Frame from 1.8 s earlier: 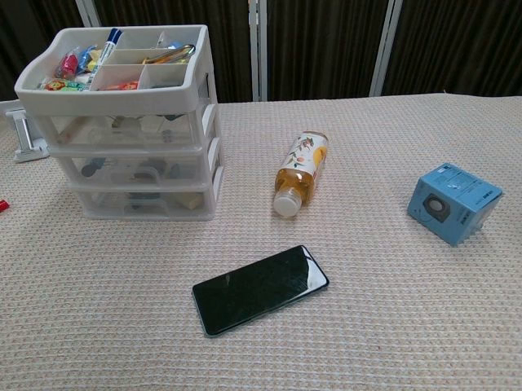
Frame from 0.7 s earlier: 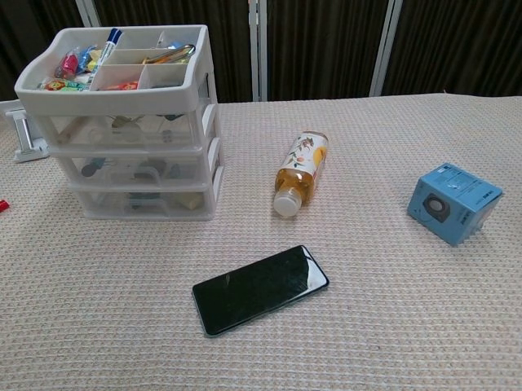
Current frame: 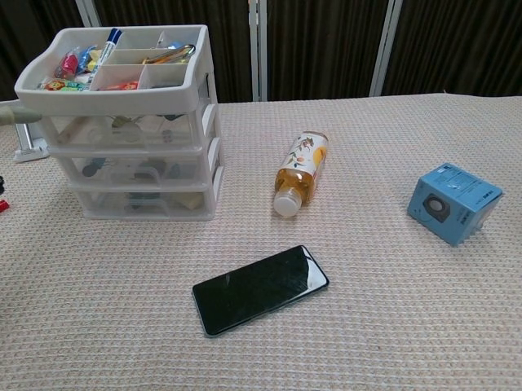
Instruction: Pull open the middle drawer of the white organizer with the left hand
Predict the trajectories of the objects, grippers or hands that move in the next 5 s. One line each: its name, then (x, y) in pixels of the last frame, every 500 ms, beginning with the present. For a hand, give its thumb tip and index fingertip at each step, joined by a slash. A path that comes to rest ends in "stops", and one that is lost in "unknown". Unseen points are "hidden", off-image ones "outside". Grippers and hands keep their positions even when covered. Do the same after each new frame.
clear plastic drawer: (124, 124) (124, 124) (124, 124) (124, 124) (126, 124) (128, 124) (125, 129) (119, 135) (115, 138) stops
yellow binder clip: (121, 121) (121, 121) (121, 121) (121, 121) (123, 121) (124, 122) (122, 128) (116, 137) (112, 141) stops
white ball: (130, 133) (130, 133) (130, 133) (131, 133) (133, 133) (136, 134) (135, 139) (130, 150) (126, 153) stops
left hand: (0, 216)/(41, 116) (35, 235)/(92, 136) (61, 242)/(125, 145) (74, 235)/(133, 141) (86, 232)/(143, 142) (95, 234)/(151, 147) (92, 243)/(151, 153) (76, 258)/(142, 162) (36, 270)/(113, 166) (0, 240)/(64, 142) (1, 168)/(43, 117)

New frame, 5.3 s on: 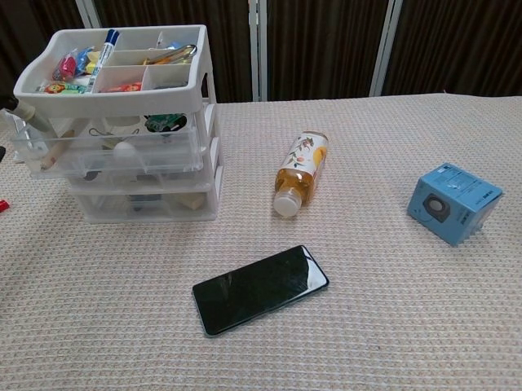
clear plastic drawer: (115, 138) (112, 145) (108, 161) (107, 169) stops
yellow binder clip: (112, 141) (108, 148) (102, 165) (100, 175) stops
white ball: (126, 153) (124, 161) (121, 178) (122, 189) (114, 189) (92, 193) (59, 200) (46, 202) stops
left hand: (2, 151)/(55, 138) (21, 160)/(57, 159) (12, 172)/(44, 181) (3, 178)/(38, 180) (0, 143)/(36, 113) (9, 106)/(46, 70) (48, 143)/(89, 109) (54, 158)/(94, 129) (58, 169)/(92, 142) (64, 173)/(93, 149) (73, 176)/(97, 158)

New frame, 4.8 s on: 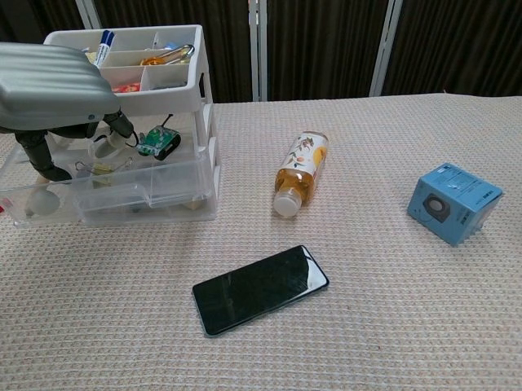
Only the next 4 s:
yellow binder clip: (102, 173) (101, 173) (95, 171) (91, 161) (89, 125) (17, 109) hidden (2, 259) (6, 313)
left hand: (70, 177)/(97, 156) (78, 174)/(96, 162) (88, 162)/(94, 161) (86, 148)/(90, 149) (82, 110)/(87, 111) (14, 86)/(15, 86) outside (0, 224)/(0, 223) outside

